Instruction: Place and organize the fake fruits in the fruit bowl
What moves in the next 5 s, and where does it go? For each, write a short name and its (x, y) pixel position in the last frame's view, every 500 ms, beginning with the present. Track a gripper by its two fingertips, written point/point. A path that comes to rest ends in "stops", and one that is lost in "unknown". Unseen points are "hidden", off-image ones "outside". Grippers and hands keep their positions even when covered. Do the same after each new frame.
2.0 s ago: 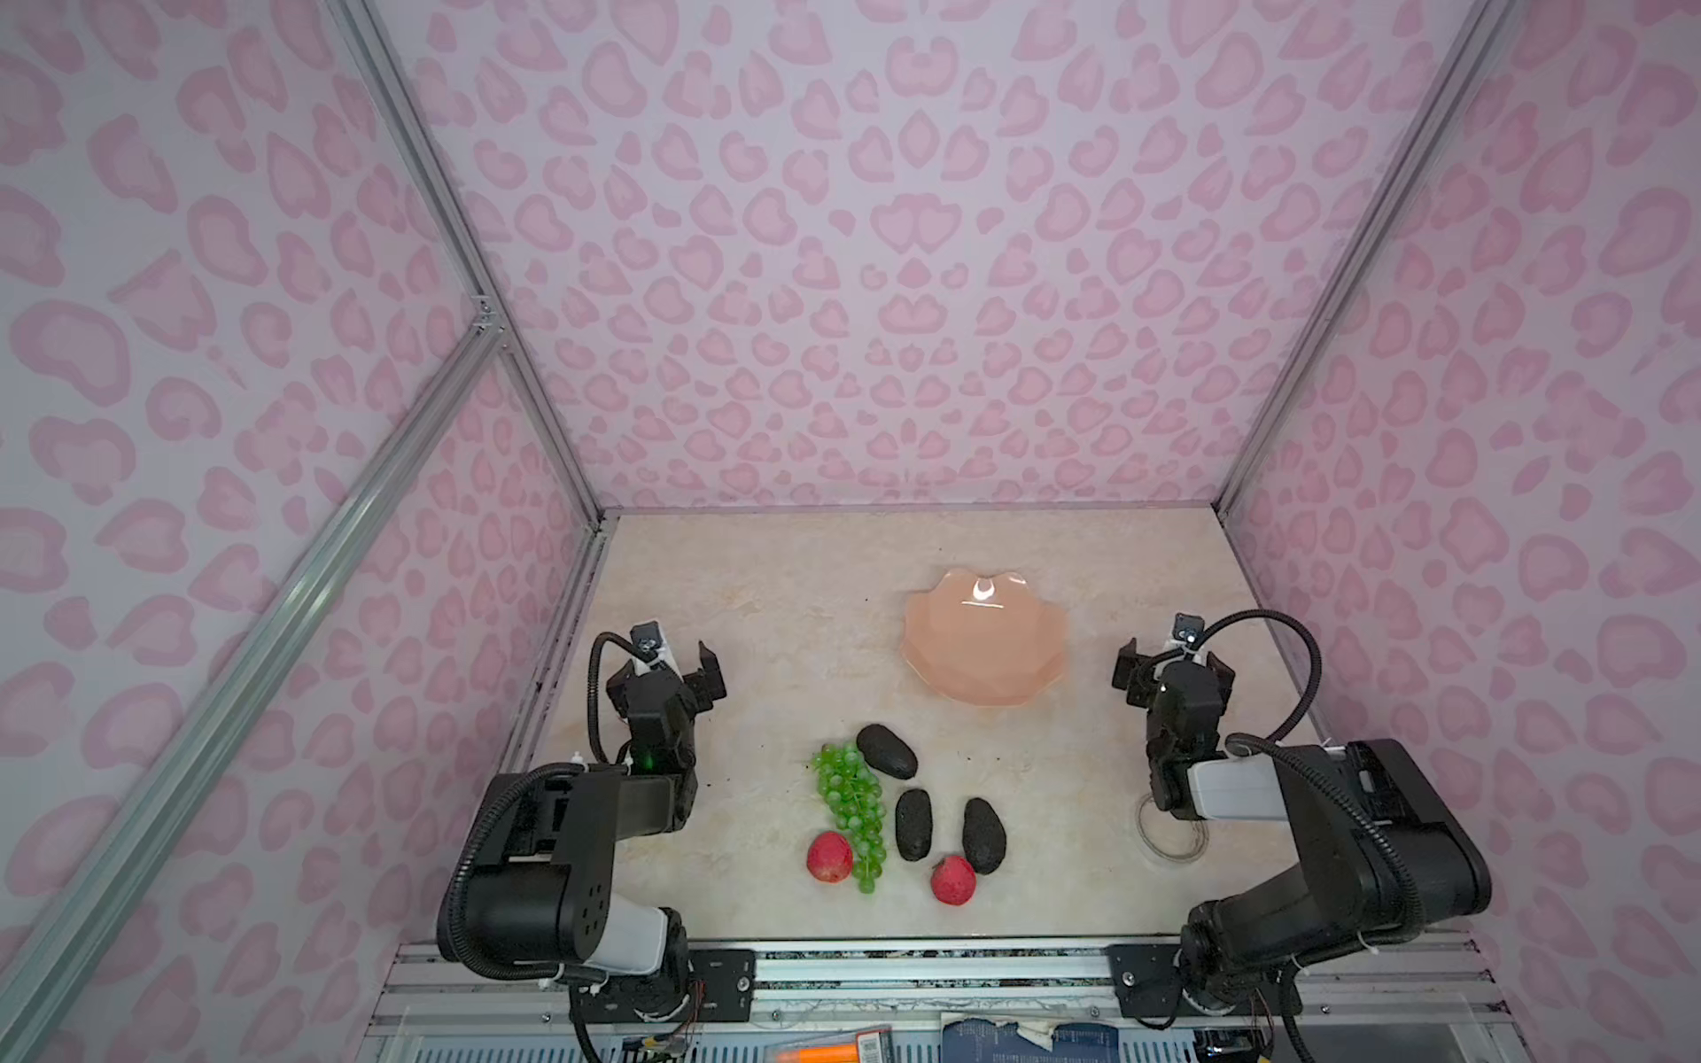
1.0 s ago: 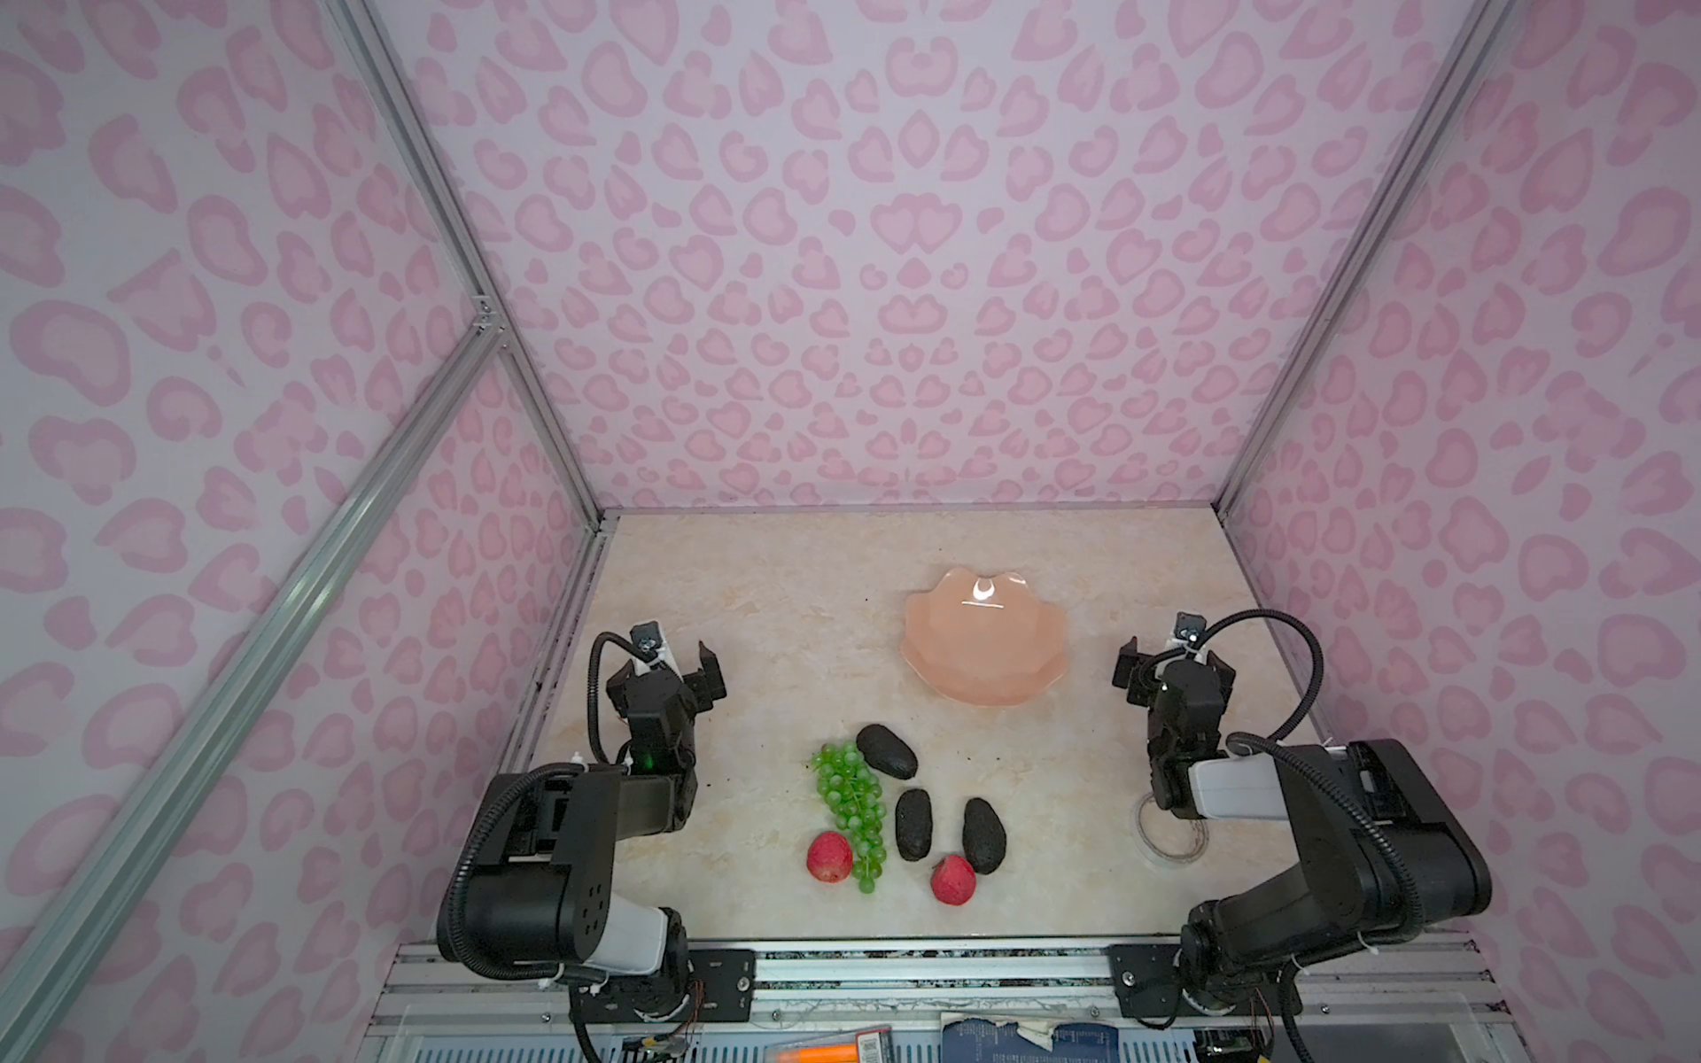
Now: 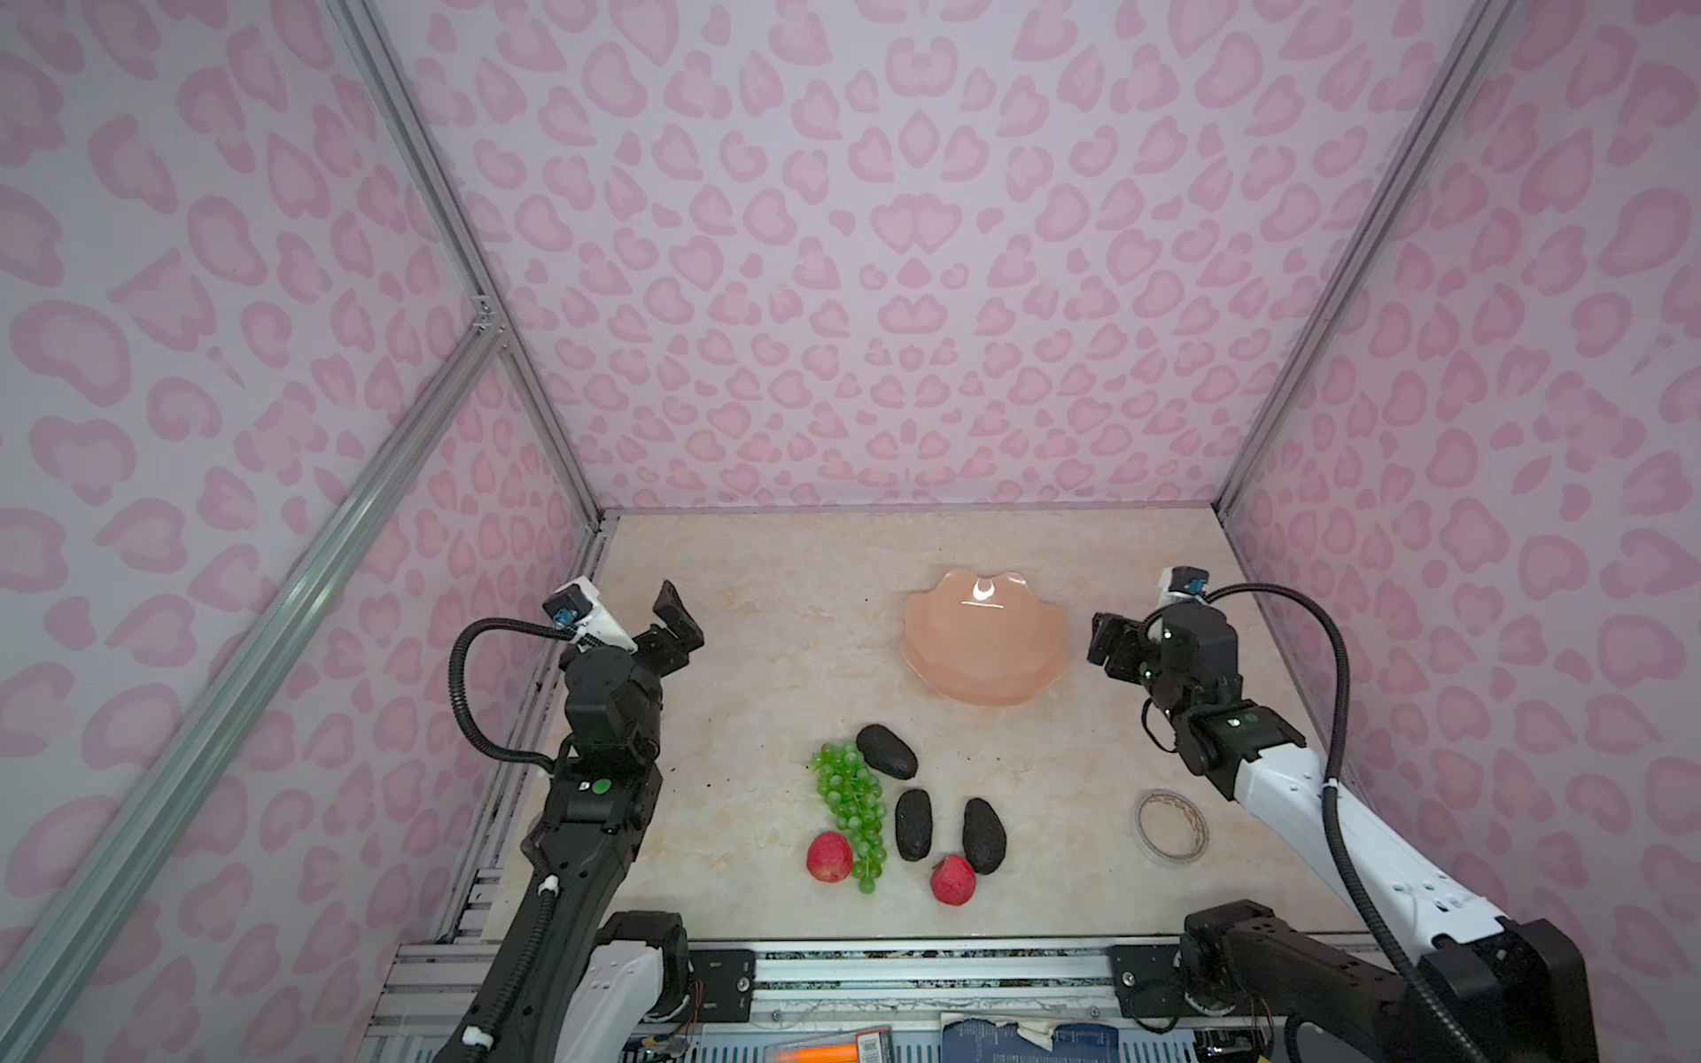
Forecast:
dark avocado: (983, 834) (983, 834) (987, 823) (997, 762) (997, 638) stops
robot's left gripper: (604, 618)/(671, 586) (628, 657)/(692, 627) (638, 665)/(702, 636) (646, 686)/(710, 659) (693, 723)/(750, 700) (746, 780)/(802, 765) (781, 823)/(834, 820) (799, 849)/(843, 849) (796, 794)/(834, 794) (878, 645)/(917, 655) (939, 628)/(973, 640)
robot's right gripper: (1094, 618)/(1155, 633) (978, 787)/(1035, 785) (951, 826)/(988, 824) (997, 719)/(1029, 720) (985, 626)/(1012, 625) (966, 633)/(1009, 632) (993, 590)/(1052, 594) (1014, 606)/(1074, 615) (1028, 612)/(1086, 623) (1063, 632)/(1124, 645) (1091, 656)/(1153, 673)

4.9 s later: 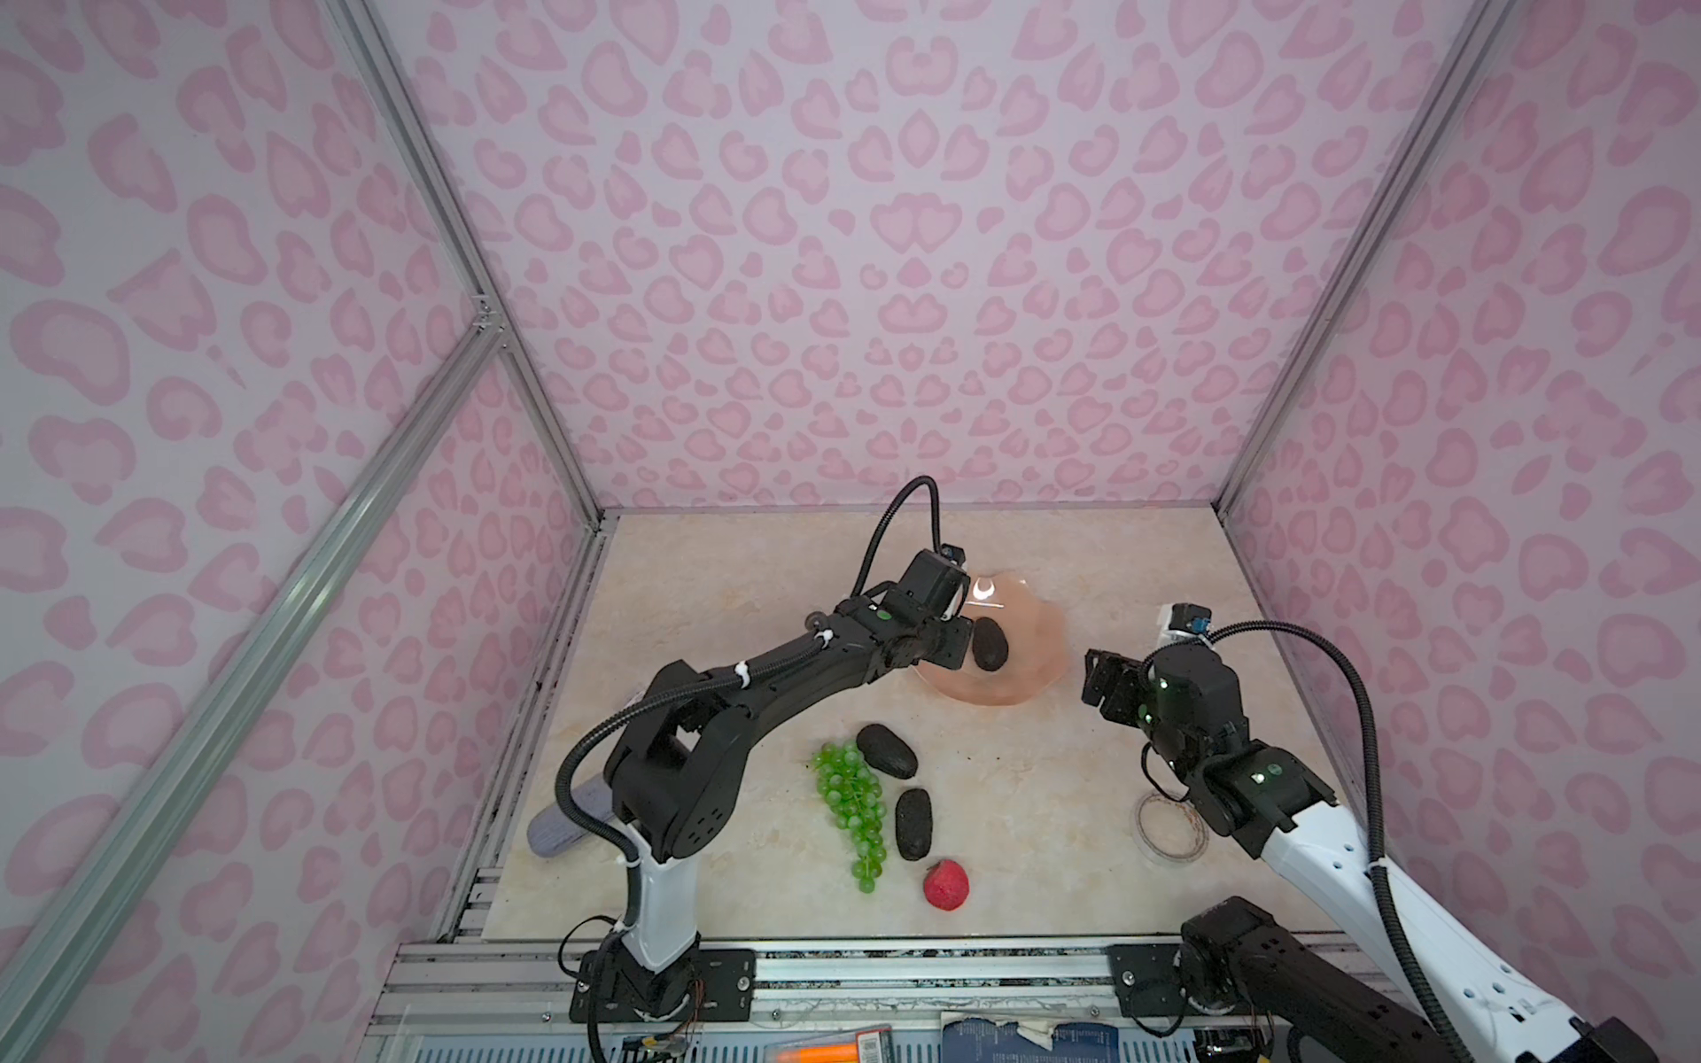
red apple: (946, 885) (946, 885) (946, 885) (946, 885) hidden hidden hidden hidden hidden (965, 670) (965, 670)
robot's left gripper: (933, 626)/(968, 639) (939, 632)/(983, 648) (934, 597)/(980, 614) (830, 579)/(888, 596) (762, 632)/(825, 639) (713, 661)/(786, 659) (706, 673)/(782, 668) stops
robot's right gripper: (1088, 655)/(1150, 671) (1100, 655)/(1162, 673) (1096, 658)/(1158, 674) (987, 740)/(1045, 733) (911, 867)/(966, 844) (924, 883)/(958, 869) (1010, 722)/(1045, 722) (977, 658)/(1007, 658) (953, 658)/(1001, 658) (901, 774)/(953, 762) (887, 826)/(920, 818)

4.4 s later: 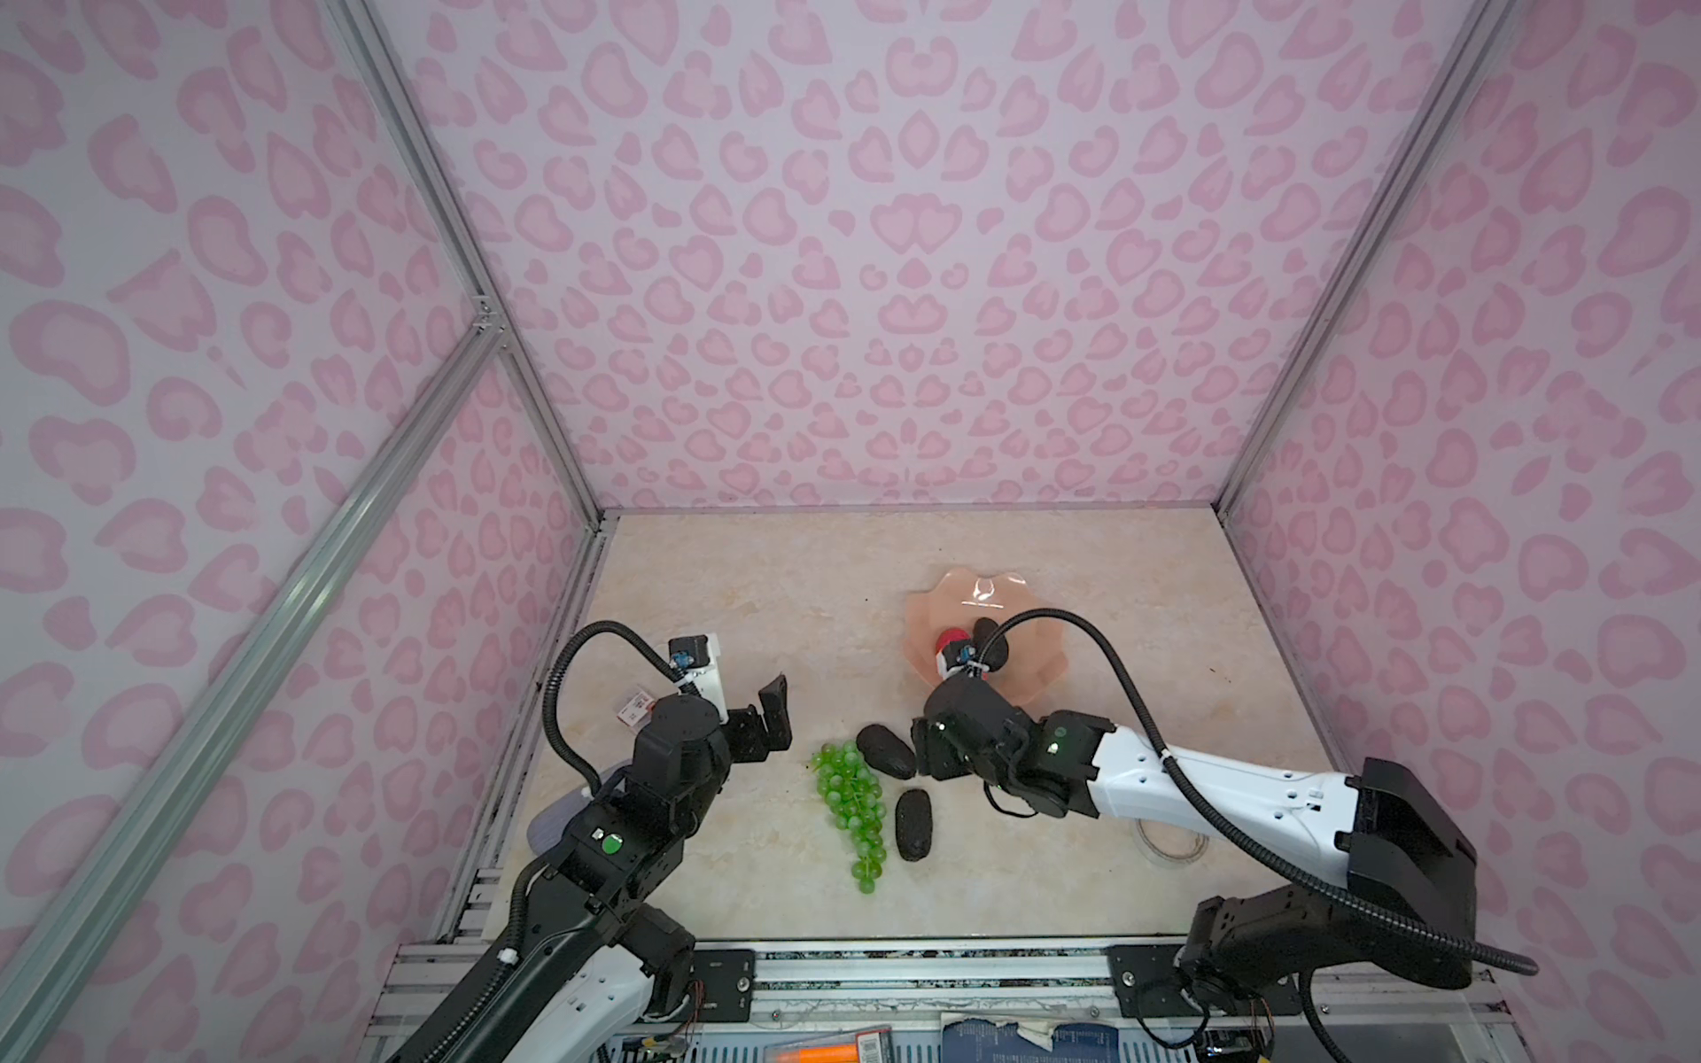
dark avocado: (912, 824) hidden hidden hidden (1005, 648) stops
robot's left gripper: (710, 684)/(783, 680) (705, 684)/(779, 679) (717, 689)/(789, 684) (795, 714)/(859, 713) (849, 741)/(914, 737) (869, 762)/(931, 753) (870, 749)/(930, 740) (891, 737)/(919, 735) (907, 681)/(937, 684) (948, 598)/(976, 607) (953, 608)/(990, 622)
robot's right gripper: (913, 732)/(965, 722) (880, 828)/(920, 818) (953, 745)/(985, 743) (1031, 642)/(1060, 647) (1008, 627)/(1055, 635) (1041, 604)/(1097, 616) (1073, 614)/(1129, 629) (1076, 614)/(1133, 629) (1093, 629)/(1157, 647) (1116, 650)/(1181, 671) (1121, 657)/(1187, 681)

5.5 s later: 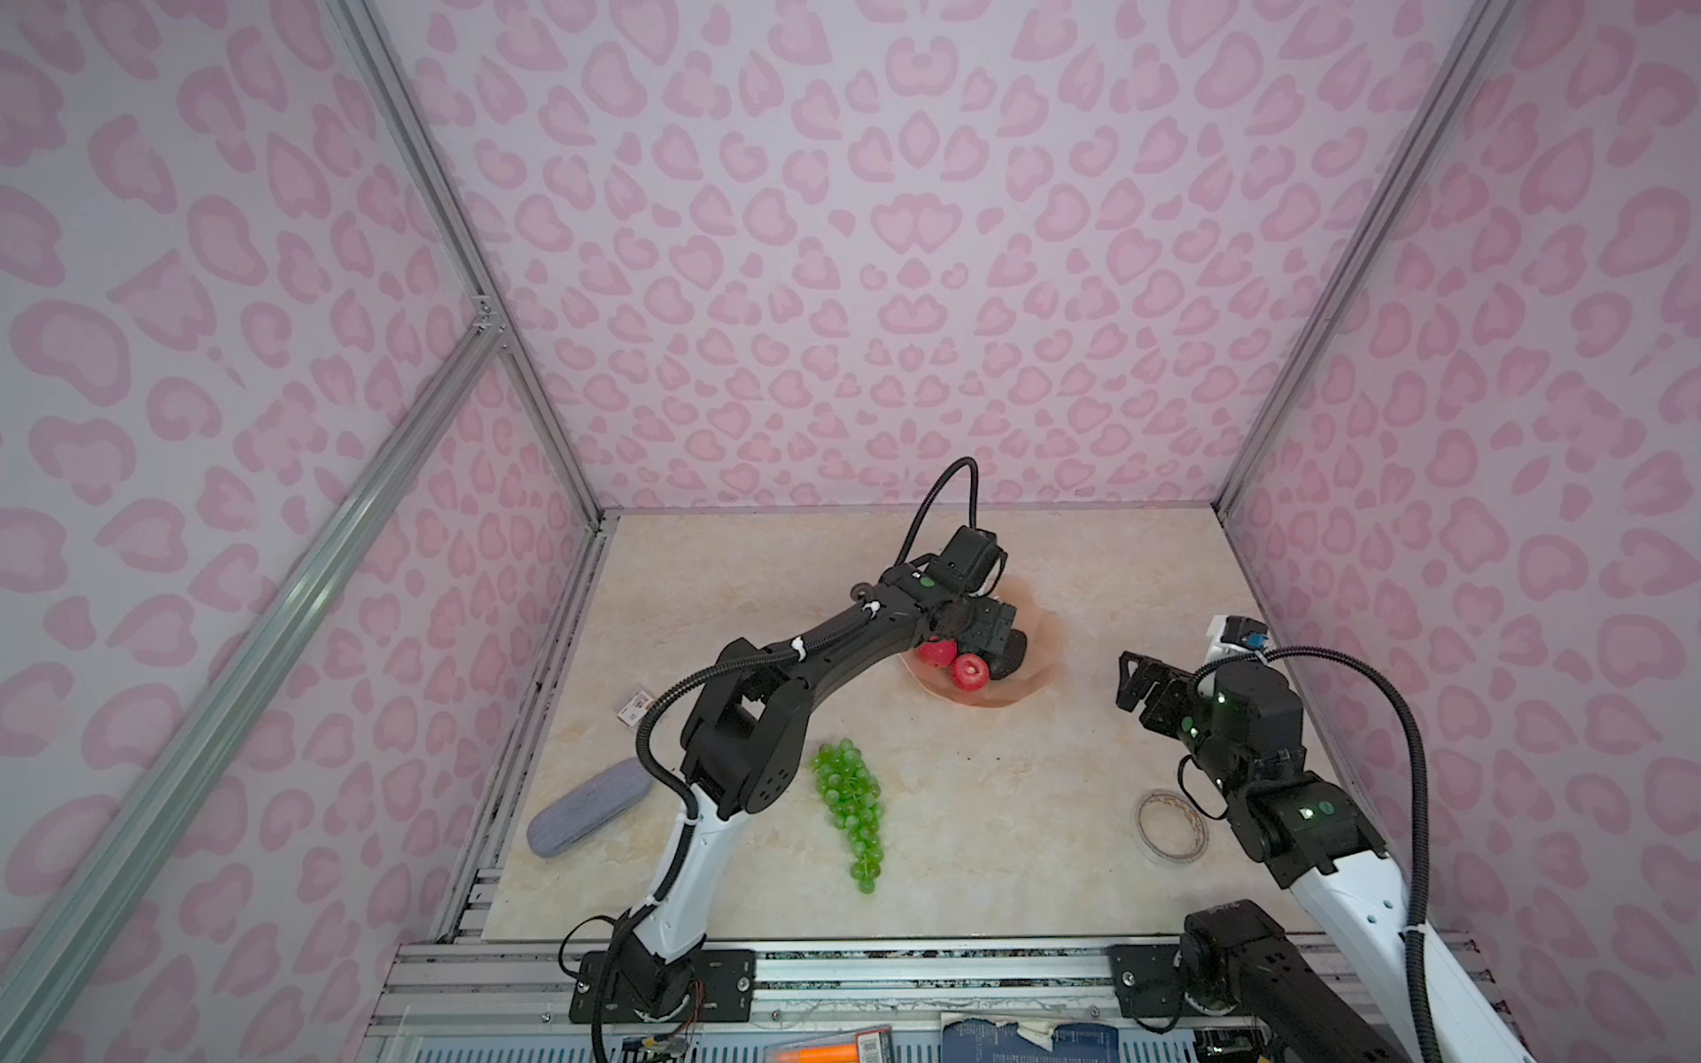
green grape bunch: (850, 808) (850, 808) (850, 808) (850, 808) (850, 808) (865, 760) (879, 713) (935, 675) (1018, 643) stops
robot's left gripper: (947, 606)/(1004, 627) (929, 607)/(986, 631) (822, 497)/(905, 518) (733, 627)/(810, 633) (690, 689)/(765, 682) (688, 697)/(762, 689) (692, 697)/(765, 689) (703, 688)/(776, 683) (709, 680)/(782, 676) (708, 673)/(782, 670) (683, 661)/(758, 653)
robot's right gripper: (1124, 656)/(1190, 680) (1124, 656)/(1191, 681) (1099, 651)/(1165, 668) (960, 720)/(1021, 708) (831, 778)/(885, 752) (821, 783)/(850, 768) (841, 734)/(856, 728) (977, 617)/(995, 617) (1012, 628)/(1032, 631) (998, 602)/(1059, 610) (1072, 614)/(1142, 622)

